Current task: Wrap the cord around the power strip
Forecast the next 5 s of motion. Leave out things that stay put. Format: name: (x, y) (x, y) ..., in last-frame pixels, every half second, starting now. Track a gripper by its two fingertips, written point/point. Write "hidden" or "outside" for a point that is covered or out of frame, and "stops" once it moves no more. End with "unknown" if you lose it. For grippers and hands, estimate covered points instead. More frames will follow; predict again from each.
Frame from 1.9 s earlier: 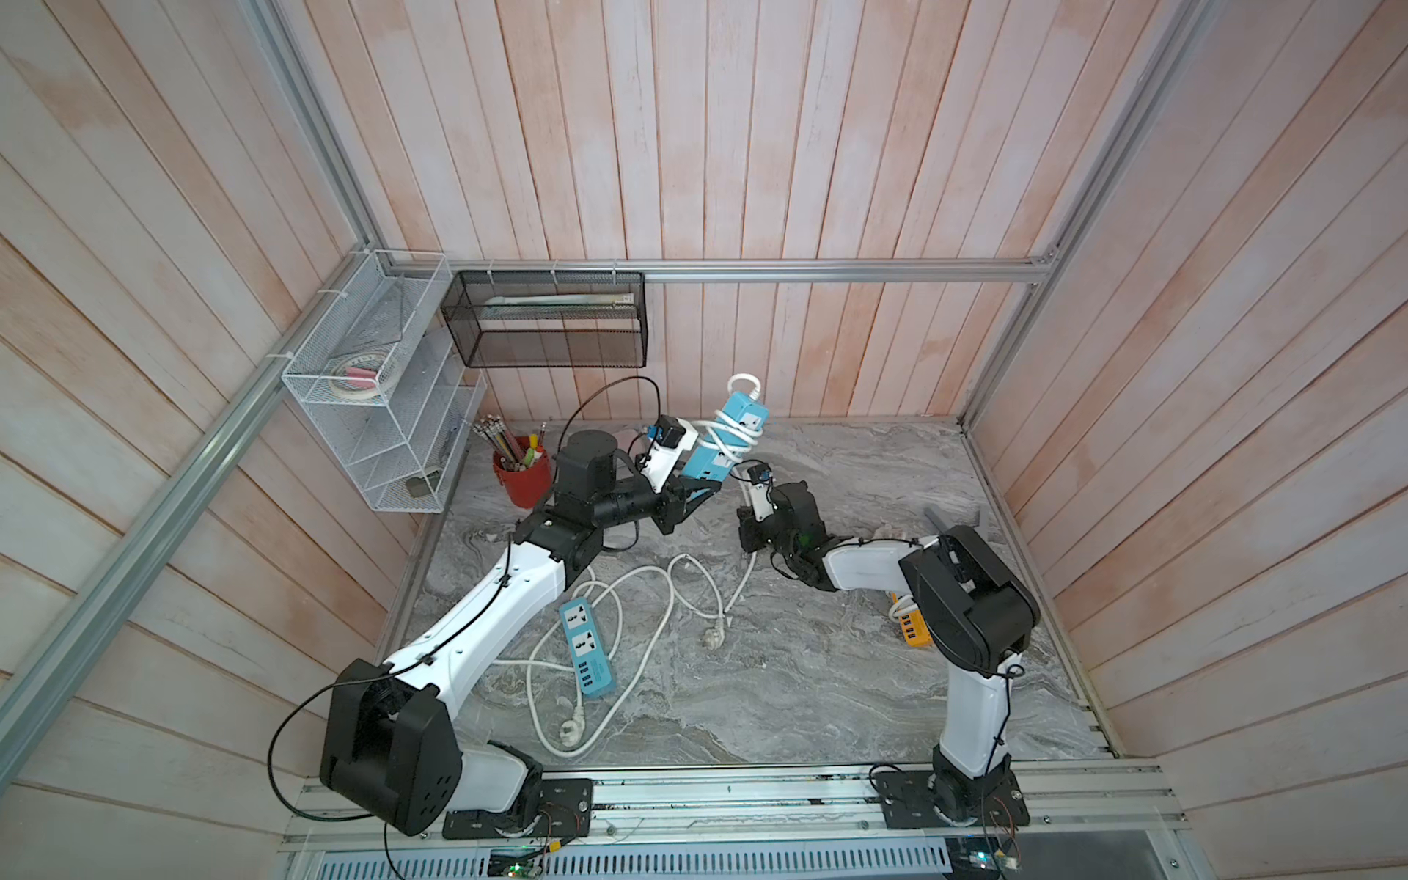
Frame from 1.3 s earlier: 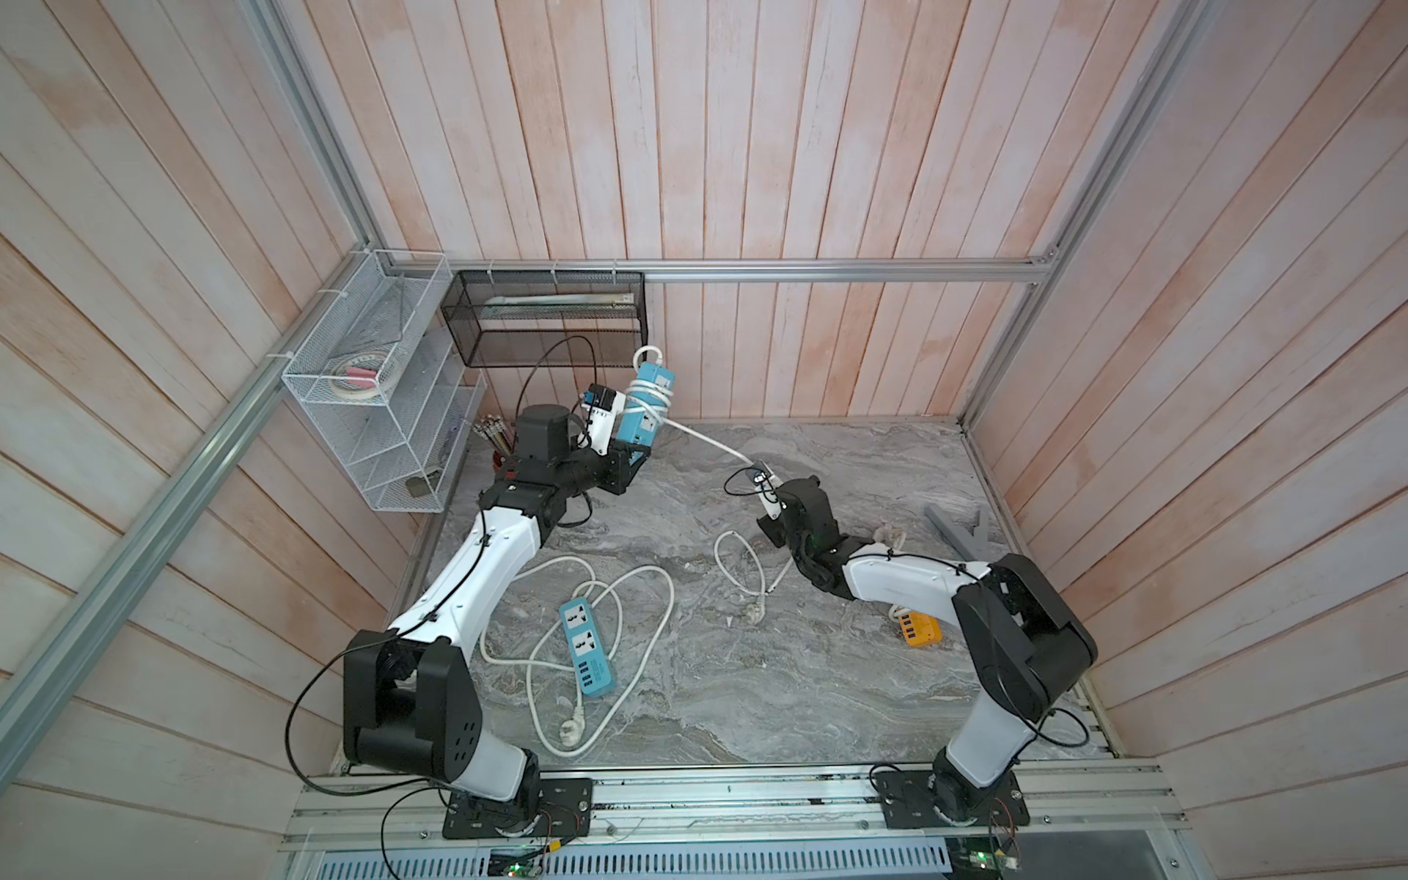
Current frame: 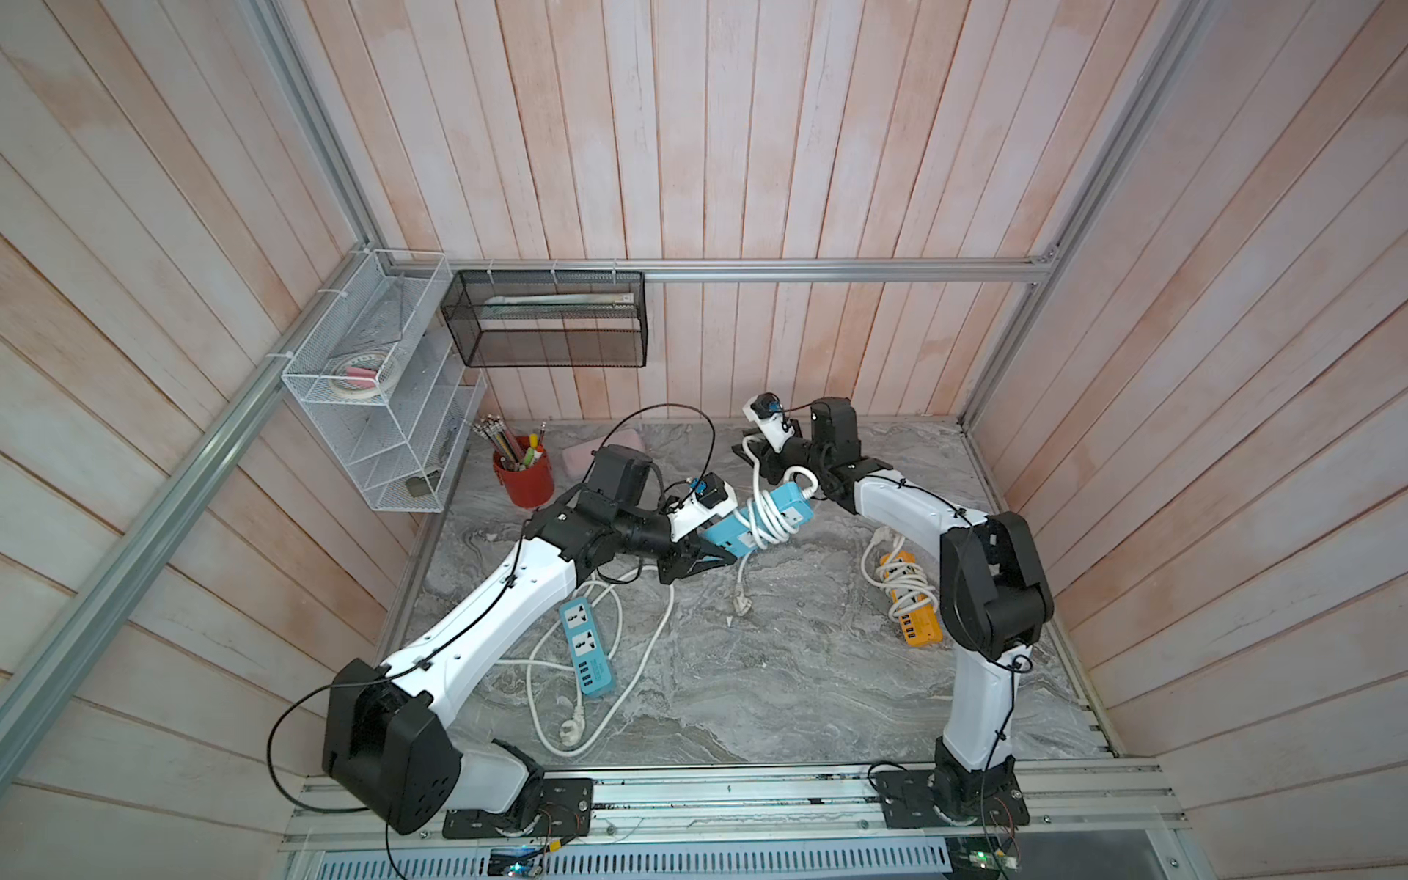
blue power strip with white cord: (759, 521) (730, 464) (724, 447) (651, 409) (700, 467) (744, 519) (760, 528) (743, 481) (672, 442) (614, 422) (689, 469)
robot's left gripper: (729, 543)/(733, 559) (711, 494)/(719, 507) (707, 478)/(717, 489) (646, 444)/(659, 447) (660, 493)/(672, 501) (716, 549)/(723, 562) (734, 549)/(738, 564) (726, 509)/(734, 522) (702, 475)/(713, 484) (607, 456)/(621, 458) (656, 486)/(668, 493)
robot's right gripper: (733, 448)/(743, 436) (735, 461)/(751, 449) (749, 467)/(763, 456) (745, 492)/(746, 491) (737, 449)/(738, 447) (733, 437)/(733, 435) (745, 439)/(763, 420) (724, 465)/(748, 460) (723, 492)/(725, 492) (734, 507)/(736, 506) (719, 445)/(720, 444)

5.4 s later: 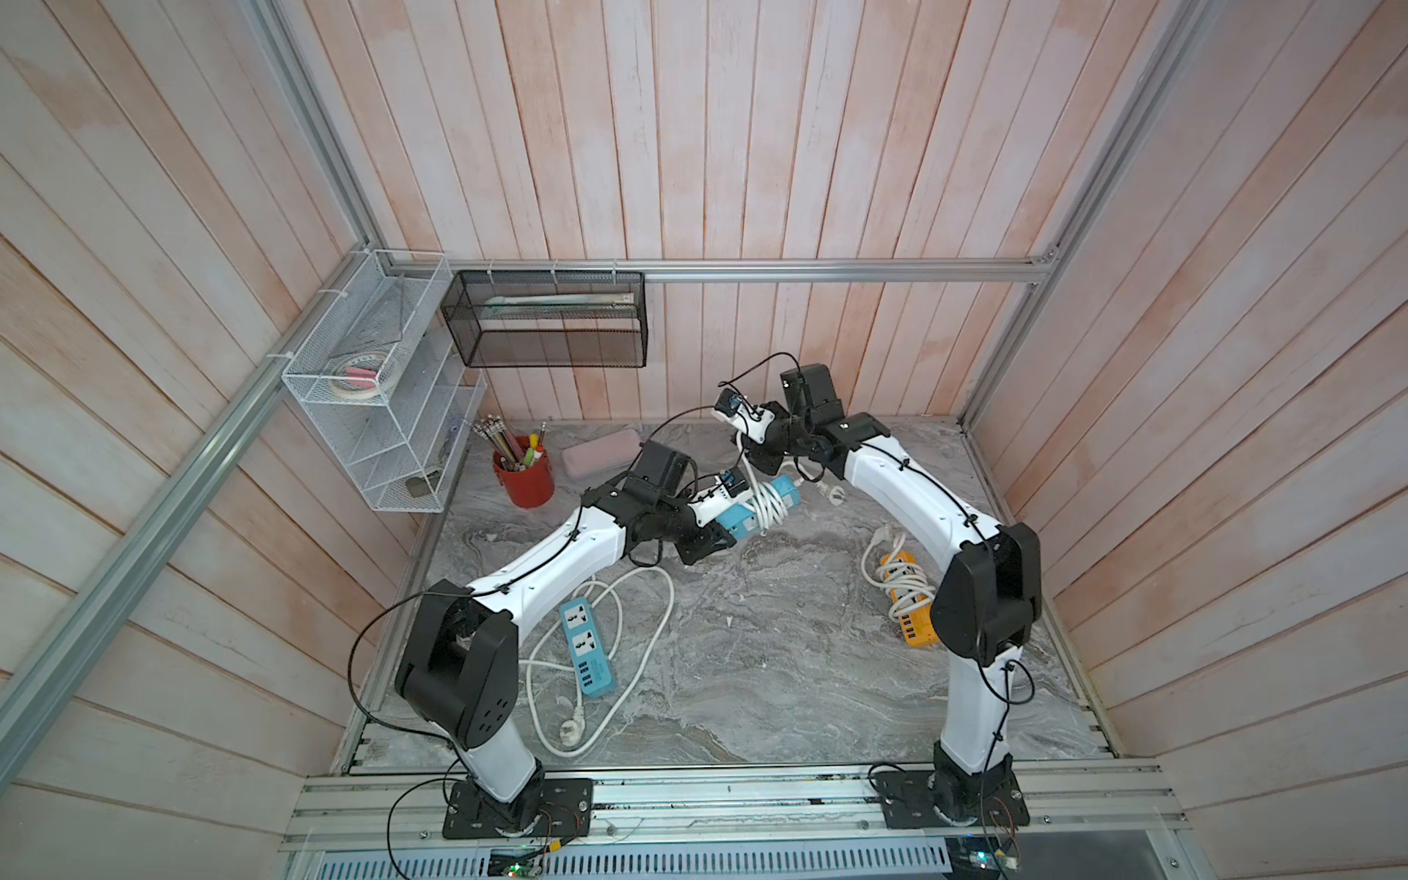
blue power strip with white cord: (755, 508) (757, 539) (777, 519) (768, 497) (712, 450) (716, 471) (744, 528) (762, 572) (768, 601) (770, 583) (774, 579)
robot's left gripper: (727, 533)/(734, 547) (728, 559)/(732, 573) (751, 545)/(753, 560) (746, 523)/(751, 537) (687, 460)/(700, 468) (684, 490)/(696, 500) (720, 562)/(729, 572) (738, 586)/(743, 596) (747, 631)/(754, 635) (762, 614)/(769, 614) (777, 603)/(785, 601)
robot's right gripper: (734, 438)/(735, 437) (733, 485)/(738, 473) (733, 481)/(746, 466) (740, 469)/(745, 463) (731, 508)/(733, 507) (739, 501)/(742, 499) (757, 505)/(758, 502) (760, 528)/(761, 508) (764, 542)/(774, 503) (778, 492)/(809, 474) (790, 525)/(825, 547)

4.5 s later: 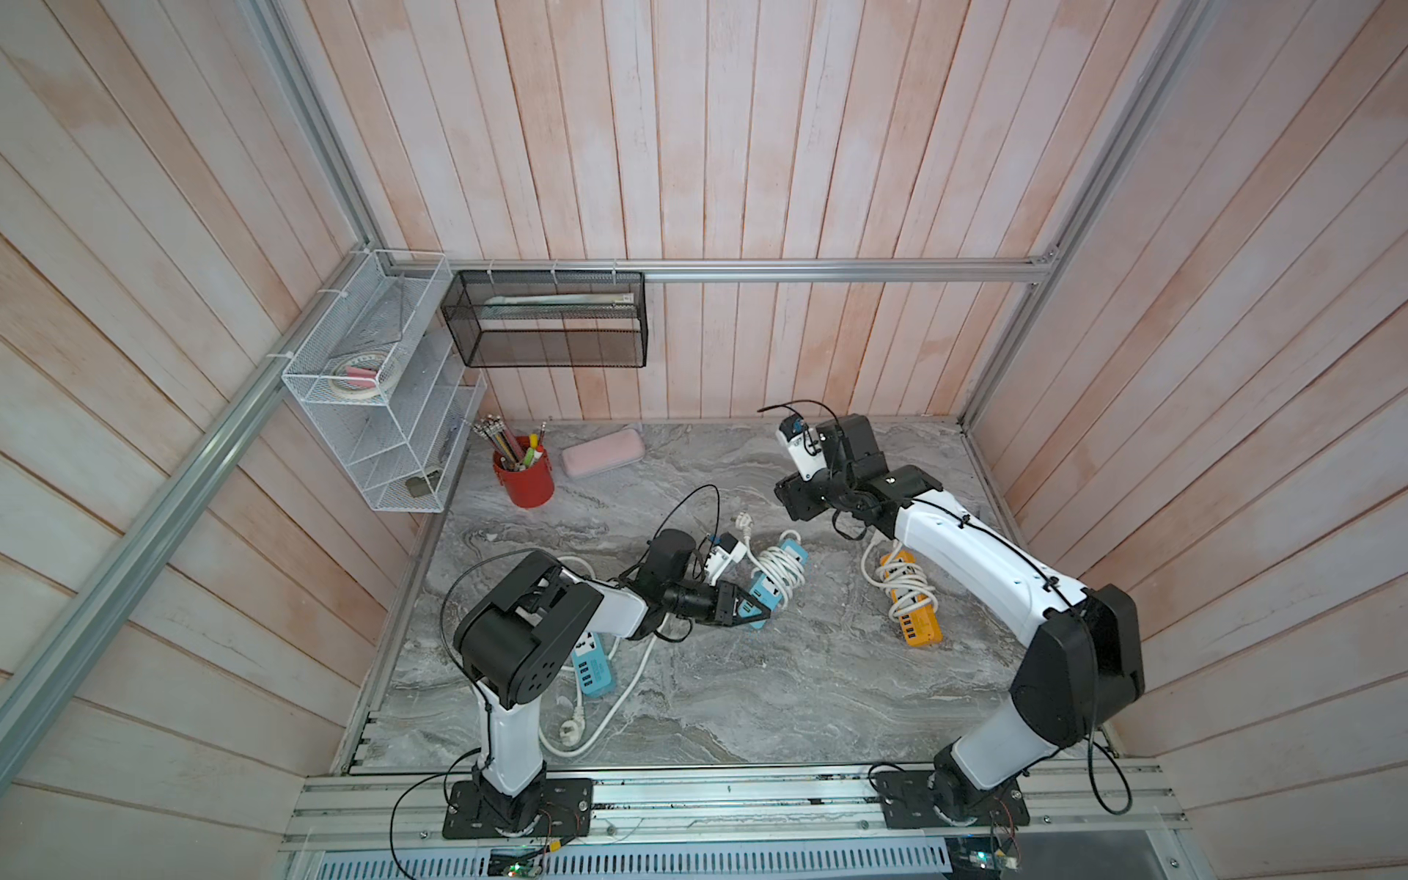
blue power strip with white cord: (770, 583) (774, 579) (779, 581) (810, 587) (825, 590) (829, 590) (825, 590) stops
blue power strip with white cord: (585, 647) (585, 647) (585, 647) (585, 647) (585, 647) (585, 647) (585, 647) (596, 602) (630, 552) (660, 529) (677, 510)
robot's left gripper: (762, 614)/(769, 614) (777, 603)/(785, 601) (781, 606)/(790, 604) (759, 597)/(778, 598) (650, 541)/(686, 532) (581, 577)/(627, 562) (558, 640)/(601, 618) (573, 628)/(599, 617) (628, 529)/(654, 528) (654, 526)/(680, 527) (650, 503)/(683, 505)
robot's right gripper: (778, 492)/(809, 474) (790, 525)/(825, 547) (775, 539)/(809, 566) (800, 554)/(826, 568) (828, 558)/(859, 560) (820, 522)/(870, 523) (743, 516)/(790, 512) (725, 523)/(770, 519) (683, 474)/(716, 485) (655, 490)/(679, 501) (674, 474)/(683, 477)

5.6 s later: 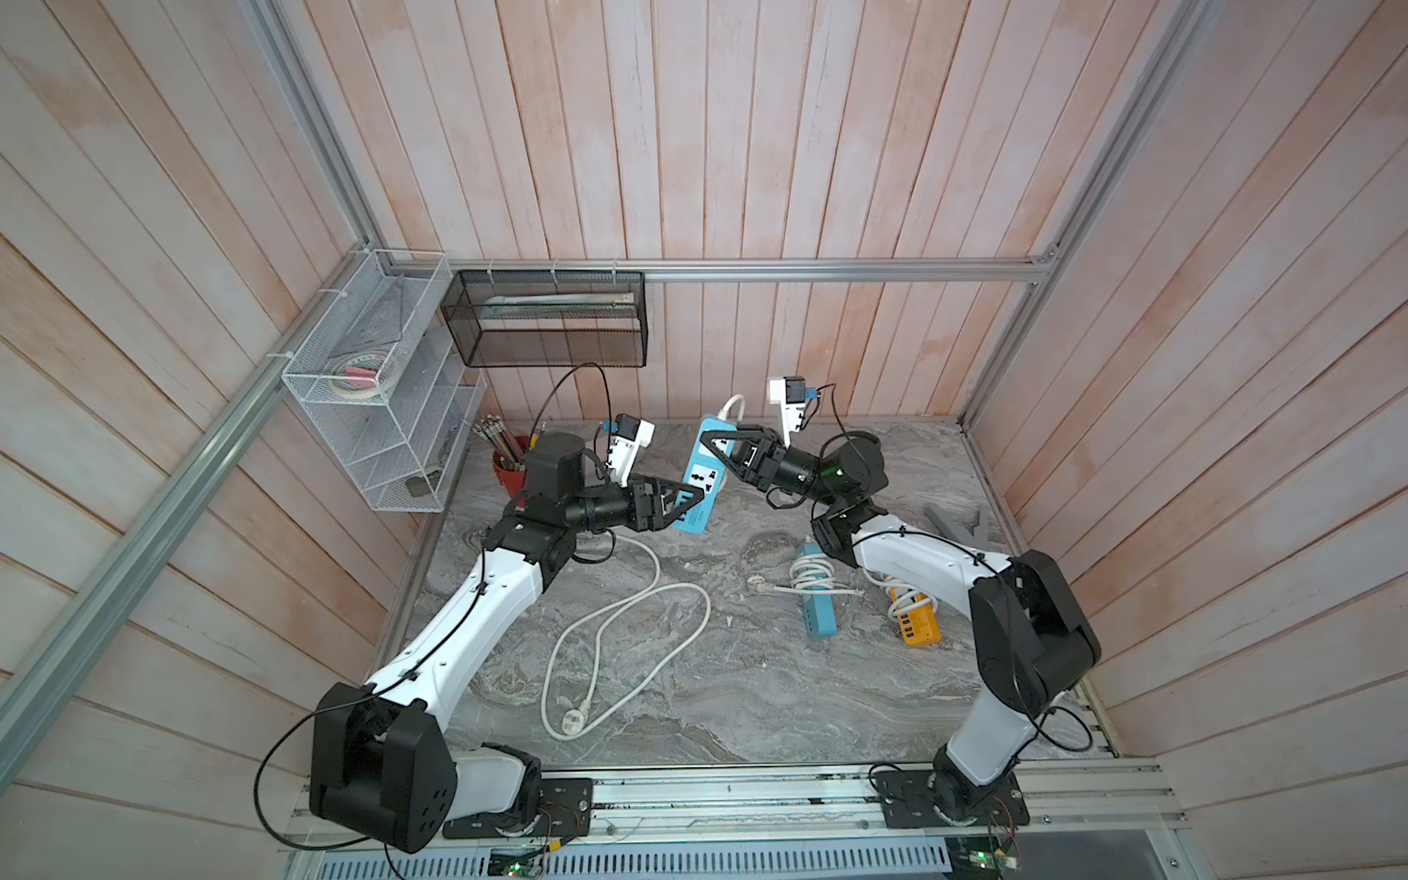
blue power strip with white cord: (704, 475) (702, 453) (699, 429) (696, 406) (669, 394) (638, 385) (645, 433) (691, 497) (697, 477) (683, 448) (648, 430)
robot's left gripper: (683, 490)/(702, 495) (704, 496)/(711, 500) (696, 478)/(703, 480) (696, 440)/(706, 442) (702, 441)/(712, 442) (630, 422)/(646, 425) (617, 456)/(631, 466) (660, 510)/(668, 526) (675, 499)/(683, 516) (669, 459)/(681, 475) (612, 452)/(627, 461)
robot's right gripper: (703, 435)/(703, 431) (707, 419)/(703, 416) (726, 433)/(724, 430) (677, 458)/(693, 466) (656, 438)/(668, 447) (684, 481)/(687, 481) (689, 483)/(690, 480) (709, 409)/(709, 406) (688, 434)/(692, 422) (671, 431)/(684, 418) (696, 451)/(698, 450)

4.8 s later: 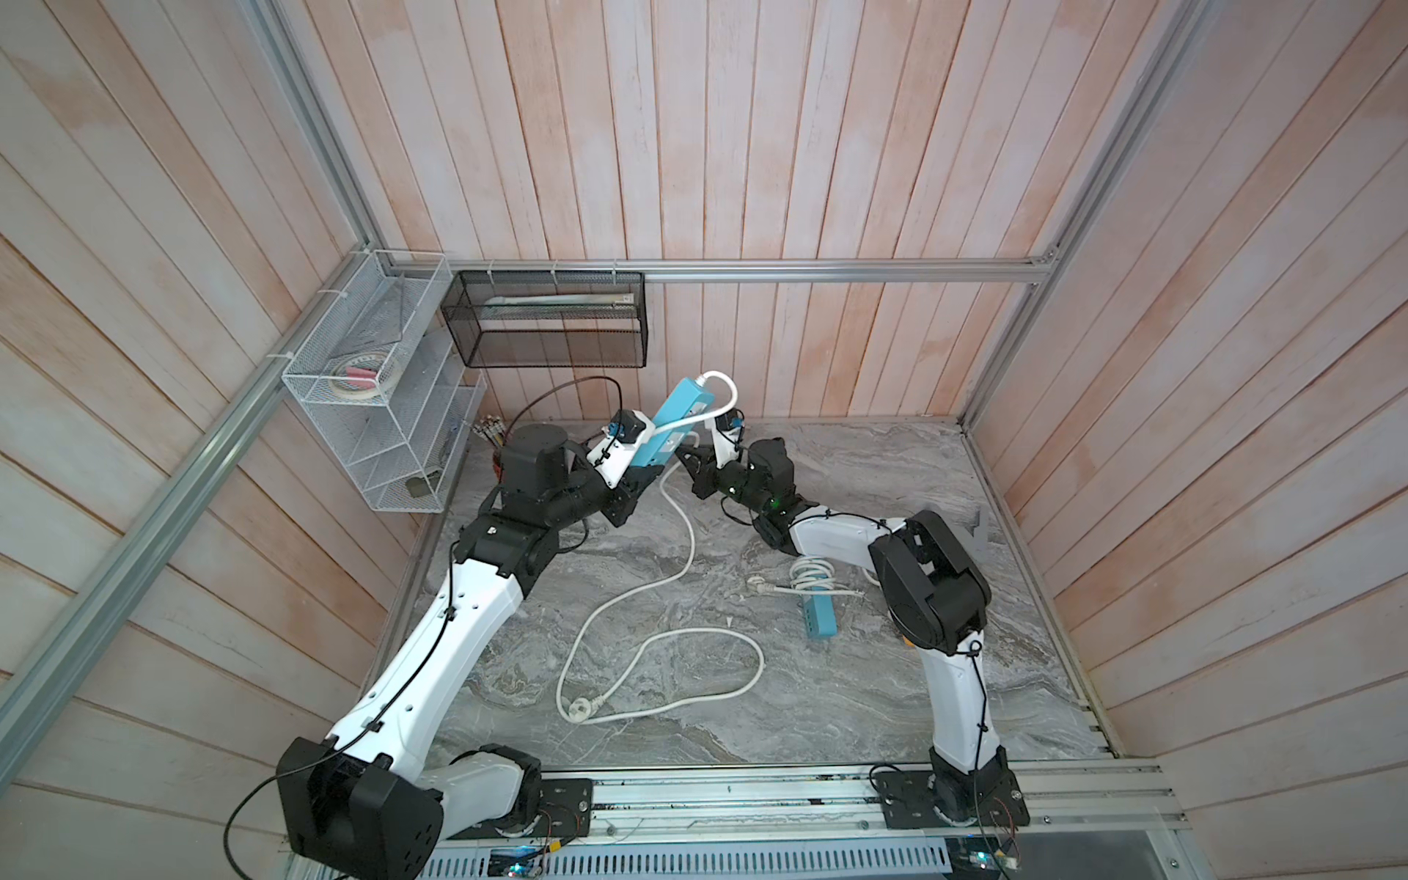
blue power strip with white cord: (664, 427) (628, 435) (655, 475) (685, 509) (668, 497) (636, 467) (605, 438) (643, 447) (681, 456) (702, 463) (696, 464)
robot's left gripper: (647, 454)/(660, 467) (583, 450)/(599, 456) (633, 495)/(645, 506) (673, 540)/(681, 555) (641, 515)/(653, 526) (593, 455)/(608, 460) (600, 476)/(614, 478) (646, 486)/(660, 490) (662, 490)/(683, 496) (657, 479)/(675, 481) (693, 491)/(706, 497)
robot's right gripper: (678, 448)/(680, 447) (708, 455)/(711, 453) (683, 400)/(685, 398) (692, 420)/(693, 417) (707, 361)/(709, 359) (722, 426)/(727, 423) (695, 432)/(724, 430) (647, 436)/(674, 445) (655, 442)/(669, 448) (679, 439)/(679, 436) (671, 445)/(667, 439)

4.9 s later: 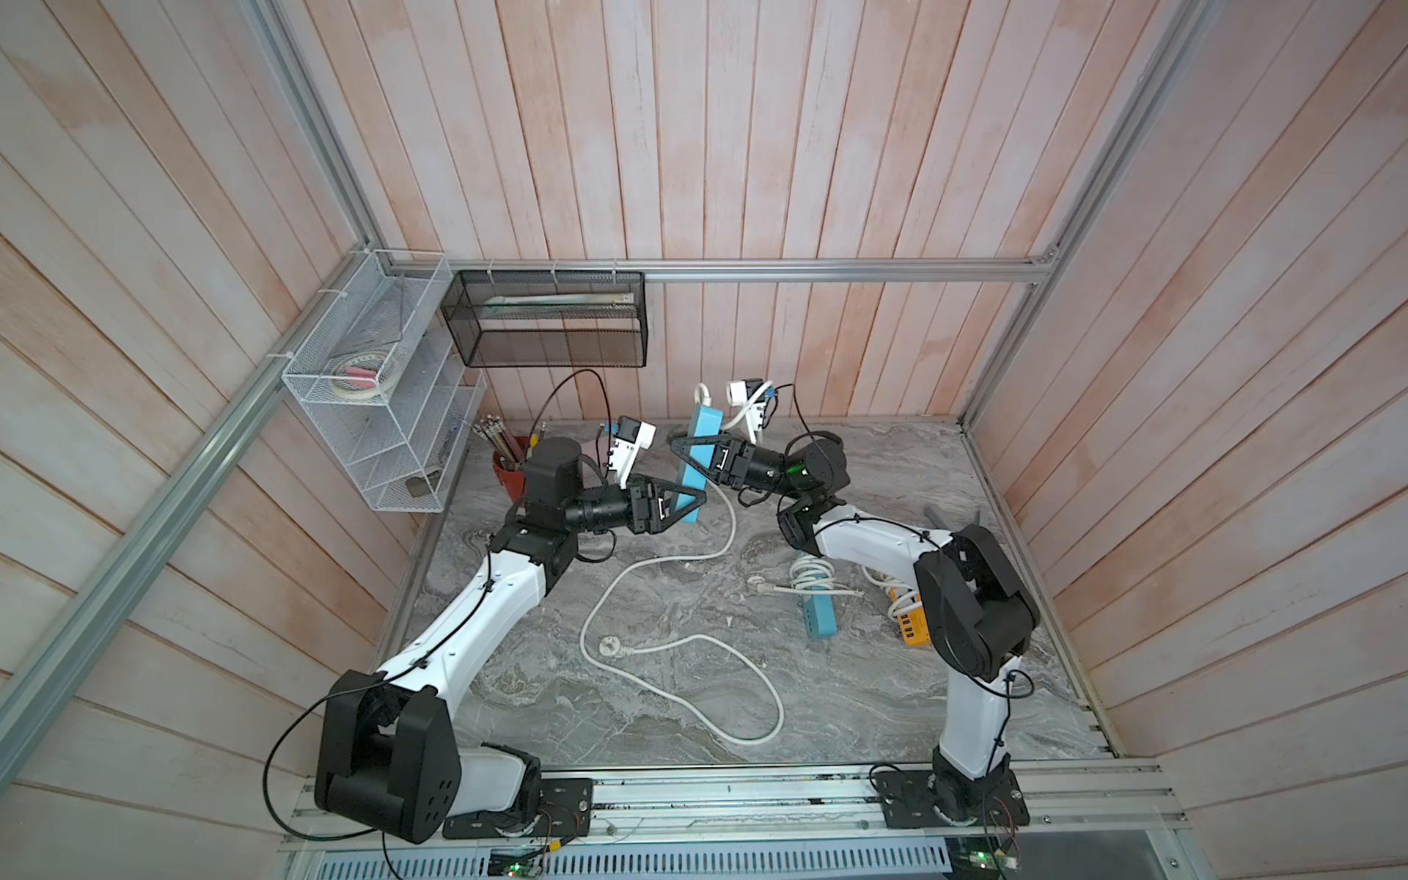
blue power strip with white cord: (697, 464) (691, 464) (677, 476) (682, 490) (679, 473) (675, 474) (669, 469) (657, 456) (643, 422) stops
robot's left gripper: (688, 490)/(704, 497) (688, 491)/(700, 496) (668, 501)/(688, 508) (649, 491)/(674, 496) (666, 487)/(681, 493) (656, 482)/(674, 489) (678, 493)/(686, 499) (666, 482)/(672, 484) (648, 442)/(657, 444) (660, 445)/(669, 446) (660, 445)/(669, 446)
robot's right gripper: (672, 444)/(668, 439) (672, 436)/(673, 438) (677, 424)/(692, 434) (676, 438)/(686, 441) (679, 417)/(684, 418) (674, 418)/(677, 417) (671, 411)/(673, 410) (689, 438)/(695, 443) (699, 492)/(708, 495) (691, 455)/(719, 451) (660, 428)/(682, 427)

